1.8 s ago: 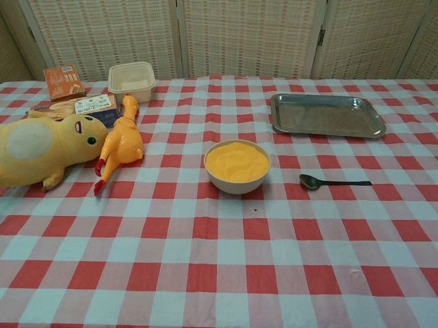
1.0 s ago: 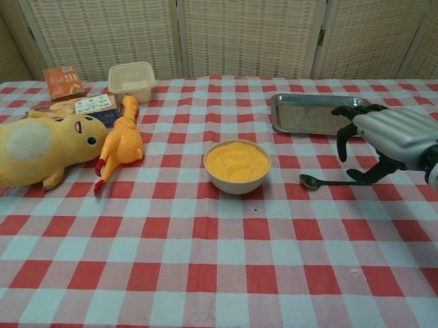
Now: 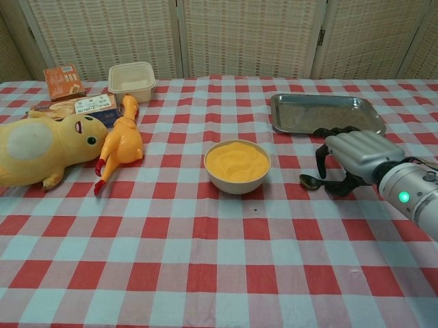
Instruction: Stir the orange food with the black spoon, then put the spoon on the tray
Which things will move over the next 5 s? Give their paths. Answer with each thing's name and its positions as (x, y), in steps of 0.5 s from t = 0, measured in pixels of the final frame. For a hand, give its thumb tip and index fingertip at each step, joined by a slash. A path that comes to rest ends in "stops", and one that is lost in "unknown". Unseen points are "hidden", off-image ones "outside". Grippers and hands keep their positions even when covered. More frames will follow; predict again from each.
black spoon: (334, 182) (335, 183) (334, 180) (312, 156) (271, 146) (252, 156) (257, 158) stops
five-fingered robot hand: (326, 187)/(323, 177) (325, 188)/(323, 179) (322, 184)/(322, 176) (300, 160)/(302, 154) (259, 150)/(262, 145) (242, 161)/(242, 156) (248, 164)/(244, 154) (268, 154)/(262, 140) (285, 149)/(283, 140) (287, 153)/(285, 145) (286, 155)/(285, 147)

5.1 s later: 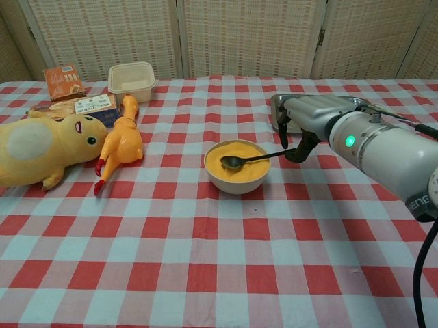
black spoon: (257, 158) (256, 156) (255, 157) (255, 158) (255, 159) (255, 159) (255, 157) (254, 159) (253, 157) (253, 156) (255, 142)
five-fingered robot hand: (286, 155)/(285, 148) (286, 158)/(285, 151) (286, 158)/(283, 149) (286, 153)/(283, 143) (288, 155)/(287, 146) (288, 155)/(286, 146) (287, 156)/(287, 150) (285, 157)/(285, 150) (285, 156)/(285, 150) (285, 155)/(285, 148) (288, 137)/(287, 131)

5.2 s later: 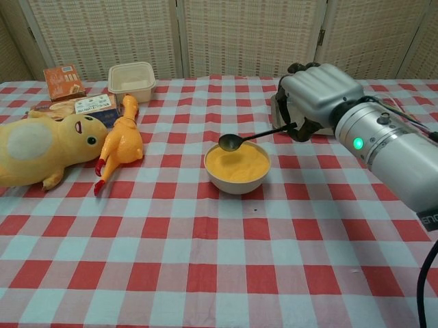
black spoon: (257, 136) (264, 120) (257, 138) (255, 139) (256, 133) (257, 134) (253, 141) (250, 150) (257, 144) (254, 147) (252, 132)
five-fingered robot hand: (289, 130)/(288, 124) (295, 105)/(292, 98) (286, 119)/(282, 113) (284, 119)/(281, 113) (286, 112)/(282, 107) (285, 113)/(281, 107) (281, 118)/(277, 112) (279, 126)/(274, 120) (287, 121)/(283, 115) (280, 123)/(276, 118) (279, 109)/(274, 104)

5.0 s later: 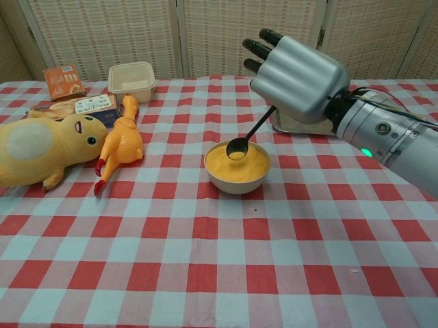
black spoon: (252, 132) (254, 144) (250, 147) (245, 140) (240, 129) (246, 133) (238, 145) (240, 138) (238, 135) (240, 136) (259, 123)
five-fingered robot hand: (279, 109)/(274, 104) (282, 120)/(277, 115) (272, 124)/(268, 120) (264, 117)/(259, 113) (255, 108)/(250, 104) (260, 113)/(255, 109) (254, 126)/(248, 122) (258, 116)/(252, 112) (250, 115)/(245, 112) (251, 116)/(245, 112) (274, 102)/(268, 99)

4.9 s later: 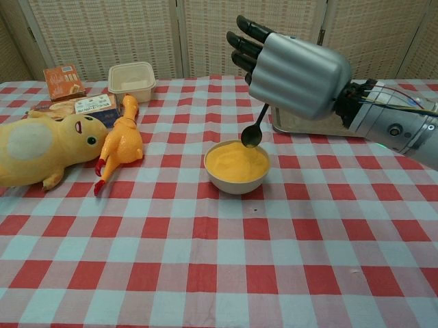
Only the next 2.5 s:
black spoon: (257, 123) (264, 122) (309, 96) (338, 95) (336, 120) (333, 129)
five-fingered robot hand: (272, 102)/(266, 99) (281, 101)/(276, 98) (340, 86)/(336, 80) (369, 91)/(366, 85) (366, 100)/(360, 80) (357, 95)/(357, 63)

